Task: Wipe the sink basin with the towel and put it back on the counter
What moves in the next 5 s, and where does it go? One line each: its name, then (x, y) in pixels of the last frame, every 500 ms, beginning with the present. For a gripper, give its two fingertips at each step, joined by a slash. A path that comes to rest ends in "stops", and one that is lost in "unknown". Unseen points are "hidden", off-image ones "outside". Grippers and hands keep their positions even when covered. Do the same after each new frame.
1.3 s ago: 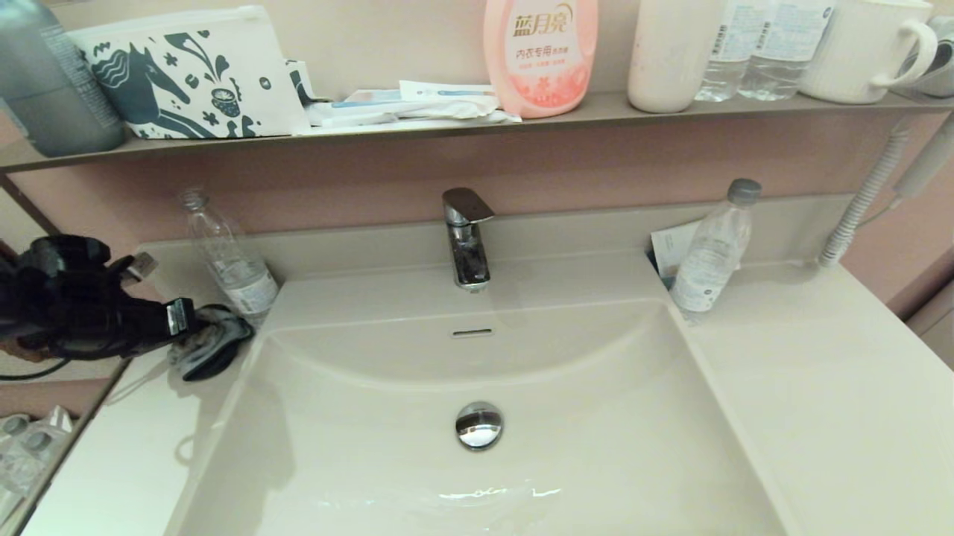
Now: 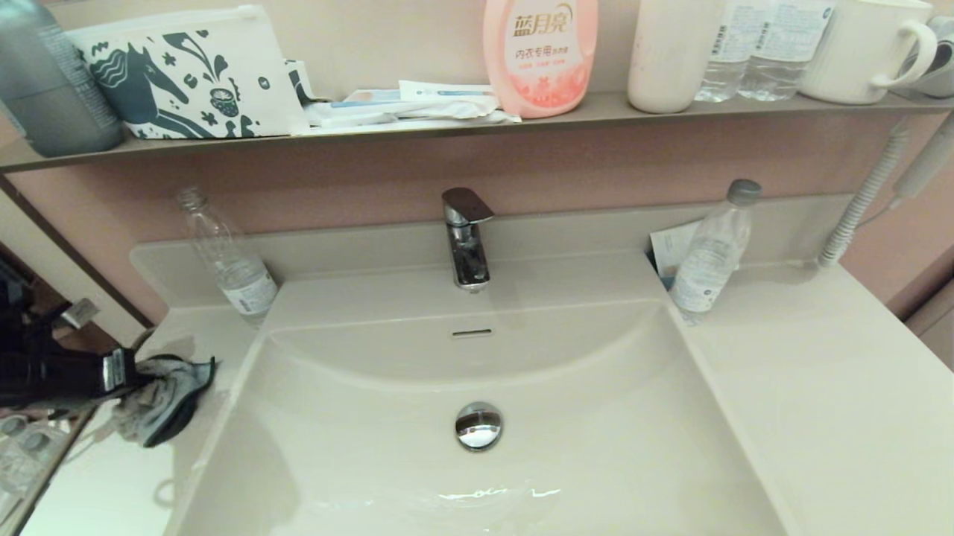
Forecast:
grey towel: (164, 399) (138, 450) (164, 450) (203, 413) (224, 357) (173, 390) (123, 423) (84, 477) (86, 510) (104, 517) (104, 517)
robot's left gripper: (147, 389)/(153, 386) (96, 451)/(103, 448) (166, 442)/(173, 440) (219, 406)/(225, 405) (236, 349)/(241, 347) (194, 388)/(200, 386) (98, 410)/(107, 407) (3, 489)/(13, 485) outside/(17, 506) outside/(57, 463) (79, 420)/(112, 410)

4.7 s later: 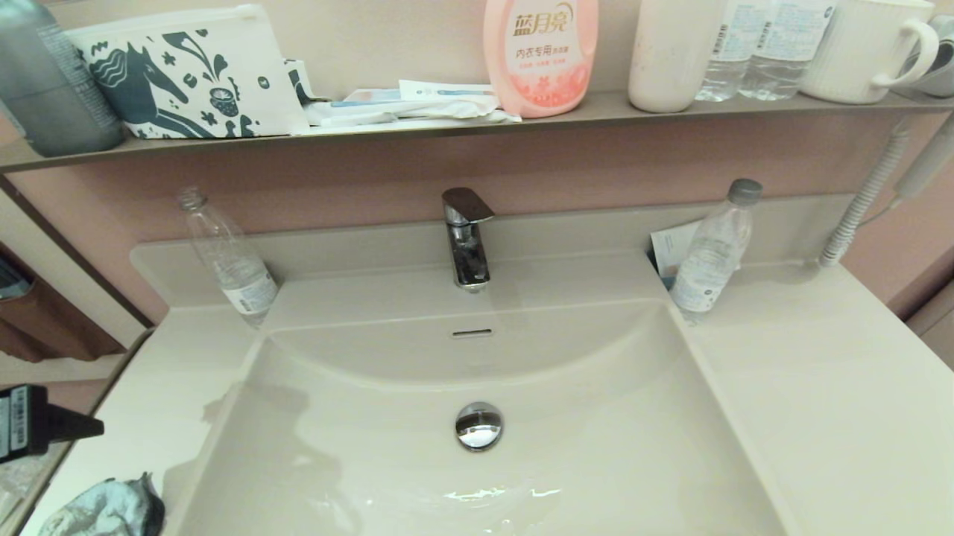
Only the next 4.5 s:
robot's left gripper: (5, 459)/(90, 436) (151, 385)/(153, 384) (243, 364)/(245, 363) (1, 424)/(3, 423) outside outside outside outside stops

